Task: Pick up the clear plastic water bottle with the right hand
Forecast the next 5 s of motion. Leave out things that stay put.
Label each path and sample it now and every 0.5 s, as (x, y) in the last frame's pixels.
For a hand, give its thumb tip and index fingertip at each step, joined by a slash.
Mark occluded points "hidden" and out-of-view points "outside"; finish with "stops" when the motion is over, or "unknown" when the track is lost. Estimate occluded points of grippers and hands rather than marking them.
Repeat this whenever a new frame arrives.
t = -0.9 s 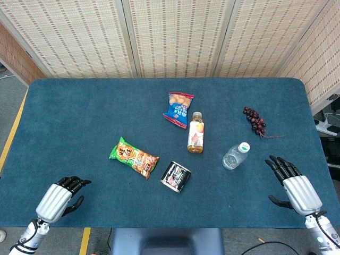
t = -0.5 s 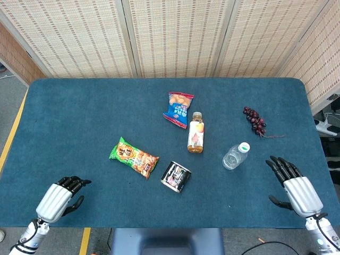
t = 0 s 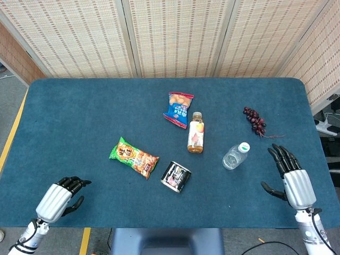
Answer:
clear plastic water bottle: (235, 156) (235, 156) (235, 156) (239, 154) (251, 149) (240, 156) (241, 155) (248, 153) (244, 155) (241, 153) (238, 156)
right robot hand: (261, 182)/(268, 148) (242, 173)/(251, 139) (235, 165)/(240, 142) (234, 161)/(237, 143) (248, 158)/(248, 138) (236, 164)/(235, 146) (237, 162)/(235, 145) (248, 164)/(242, 142) (239, 163)/(237, 144) (235, 162)/(235, 143) (232, 164)/(232, 146)

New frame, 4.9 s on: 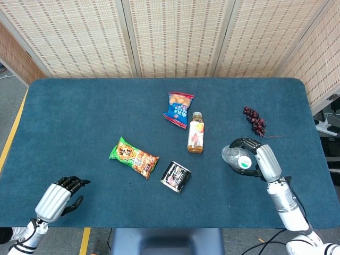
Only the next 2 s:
clear plastic water bottle: (236, 157) (246, 152) (240, 160) (239, 160) (240, 164)
right robot hand: (230, 165)/(229, 147) (242, 161)/(241, 143) (234, 167)/(234, 150) (235, 165)/(234, 150) (242, 172)/(243, 137)

